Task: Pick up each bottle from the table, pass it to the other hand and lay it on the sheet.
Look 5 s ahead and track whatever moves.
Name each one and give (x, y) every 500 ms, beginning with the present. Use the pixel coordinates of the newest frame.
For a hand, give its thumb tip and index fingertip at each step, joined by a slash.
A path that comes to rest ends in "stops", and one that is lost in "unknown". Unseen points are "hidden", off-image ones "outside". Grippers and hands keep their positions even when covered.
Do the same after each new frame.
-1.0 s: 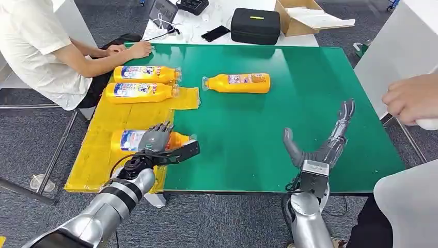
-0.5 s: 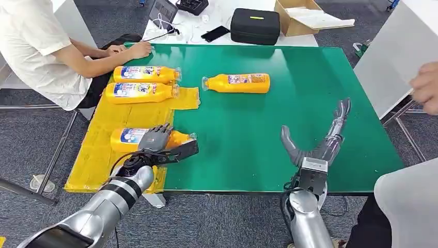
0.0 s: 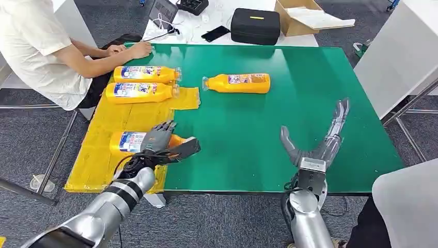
orange detergent bottle: (237, 84) (237, 84) (238, 84) (250, 126) (248, 148) (248, 146) (246, 142) (245, 139) (240, 135) (231, 133) (222, 130)
orange detergent bottle: (151, 143) (152, 144) (152, 144) (152, 144) (152, 144) (149, 143) (142, 129) (136, 116) (133, 107) stops
left robot hand: (185, 146)/(174, 123) (194, 142)/(183, 112) (203, 165)/(181, 121) (207, 168)/(179, 123) (213, 171)/(187, 125) (217, 167)/(190, 123) (219, 166)/(192, 122) (220, 165)/(194, 121) (221, 164)/(195, 121) (220, 164)/(196, 125) (219, 164)/(196, 129)
right robot hand: (283, 127)/(341, 101) (283, 140)/(335, 111) (248, 168)/(270, 129) (250, 175)/(269, 136) (250, 169)/(265, 133) (252, 159)/(266, 127) (254, 155)/(266, 128) (257, 151)/(267, 128) (255, 150)/(263, 129) (245, 153)/(253, 128) (236, 157)/(243, 128)
seated person's right hand: (146, 44)/(153, 47) (145, 38)/(151, 40) (209, 77)/(218, 79) (216, 125)/(228, 125) (214, 140)/(225, 145) (171, 137)/(182, 139) (160, 101)/(169, 104) (150, 66)/(157, 68) (143, 44)/(149, 47) stops

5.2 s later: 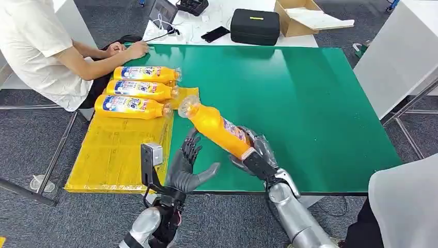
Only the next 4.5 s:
orange detergent bottle: (218, 129) (199, 138) (192, 139) (190, 140) (179, 134) (153, 125) (104, 125) (118, 132) (123, 137) (129, 134)
left robot hand: (219, 164)/(196, 130) (212, 155)/(183, 130) (211, 150)/(180, 129) (207, 148)/(175, 129) (199, 141)/(162, 123) (170, 139)/(140, 112) (128, 130)/(110, 107) (137, 136)/(125, 115) (141, 137)/(132, 117) (148, 139)/(140, 120)
right robot hand: (232, 158)/(240, 127) (215, 166)/(222, 132) (207, 169)/(213, 132) (202, 170)/(208, 136) (202, 168)/(216, 122) (252, 137)/(296, 101) (285, 123)/(346, 107) (279, 126)/(338, 101) (276, 128)/(333, 101) (275, 127)/(331, 101)
operator's right hand: outside outside outside outside outside (399, 69)/(393, 89) (348, 69)/(338, 86) (355, 72)/(345, 88) (360, 85)/(350, 100) (402, 73)/(390, 89)

